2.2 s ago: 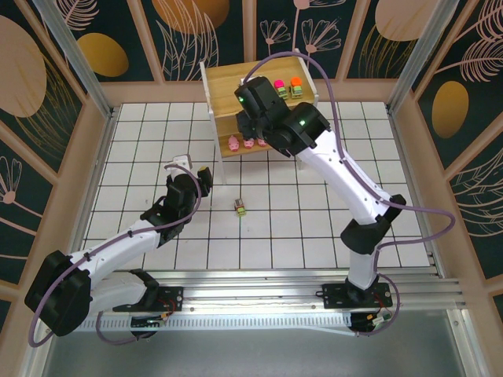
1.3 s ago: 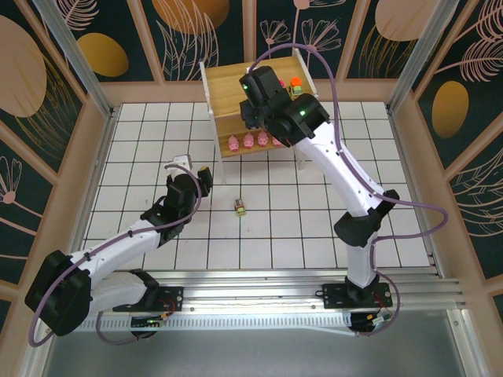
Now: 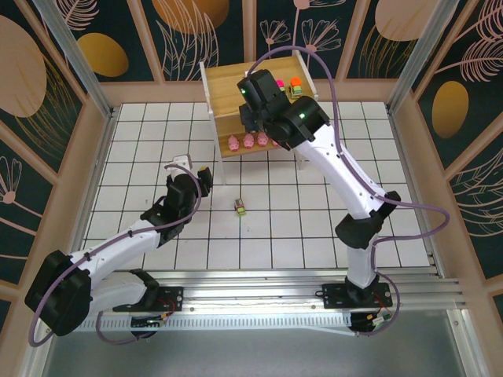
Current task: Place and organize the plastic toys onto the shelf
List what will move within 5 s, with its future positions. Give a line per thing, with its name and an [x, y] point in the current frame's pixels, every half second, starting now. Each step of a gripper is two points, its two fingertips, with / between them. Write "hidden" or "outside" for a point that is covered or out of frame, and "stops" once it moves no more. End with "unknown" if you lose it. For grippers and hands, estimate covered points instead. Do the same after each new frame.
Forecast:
green and red toy truck: hidden hidden hidden hidden hidden hidden hidden [270, 203] [265, 207] [260, 207] [258, 205]
robot's right gripper: [251, 112]/[258, 111] [256, 120]/[263, 119] [252, 110]/[259, 108] [252, 107]/[259, 106] [250, 105]/[258, 103] [248, 94]/[256, 93] [246, 115]/[253, 113] [265, 187]/[271, 185] [262, 210]/[268, 209] [258, 209]/[264, 207] [255, 205]/[264, 201]

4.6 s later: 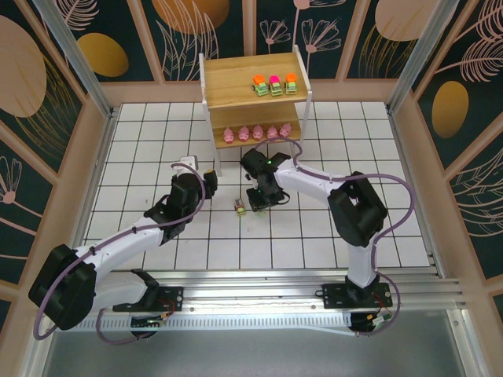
robot's right gripper: [258, 208]/[264, 206] [254, 203]/[263, 199] [251, 201]/[263, 199] [252, 198]/[262, 196] [254, 200]/[263, 199] [253, 183]/[259, 182] [237, 106]/[245, 105] [248, 91]/[256, 90] [244, 82]/[251, 82] [241, 83]/[248, 82] [238, 84]/[249, 83]

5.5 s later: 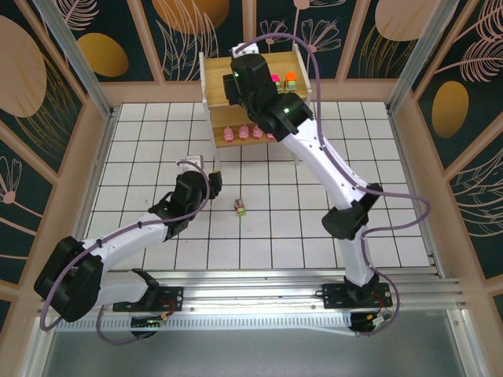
robot's left gripper: [194, 173]/[214, 172] [197, 174]/[217, 174] [221, 187]/[241, 188] [226, 197]/[245, 195] [231, 203]/[247, 200] [233, 205]/[246, 203] [236, 205]/[244, 203] [237, 199]/[243, 198] [249, 161]/[255, 160] [242, 113]/[250, 112] [218, 93]/[227, 92]
robot's right gripper: [232, 78]/[247, 76] [251, 121]/[266, 118] [287, 180]/[299, 179] [298, 201]/[310, 201] [299, 206]/[309, 206] stops

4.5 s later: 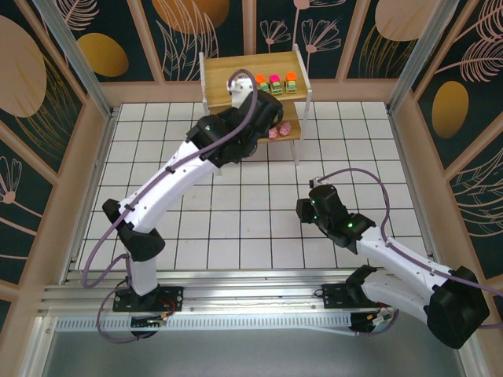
robot's left gripper: [242, 113]/[251, 113] [218, 93]/[227, 93] [212, 80]/[222, 79] [215, 79]/[226, 78] [213, 77]/[228, 75] [176, 78]/[204, 74] [159, 140]/[191, 135] [145, 176]/[174, 170] [134, 174]/[163, 169] [139, 173]/[167, 170] [137, 171]/[165, 168]
robot's right gripper: [300, 203]/[306, 203] [300, 204]/[305, 204] [300, 204]/[305, 204] [300, 204]/[305, 204] [300, 204]/[306, 204] [300, 201]/[315, 202] [328, 185]/[346, 192] [341, 167]/[362, 175] [335, 166]/[358, 168] [340, 166]/[362, 168] [339, 167]/[366, 171]

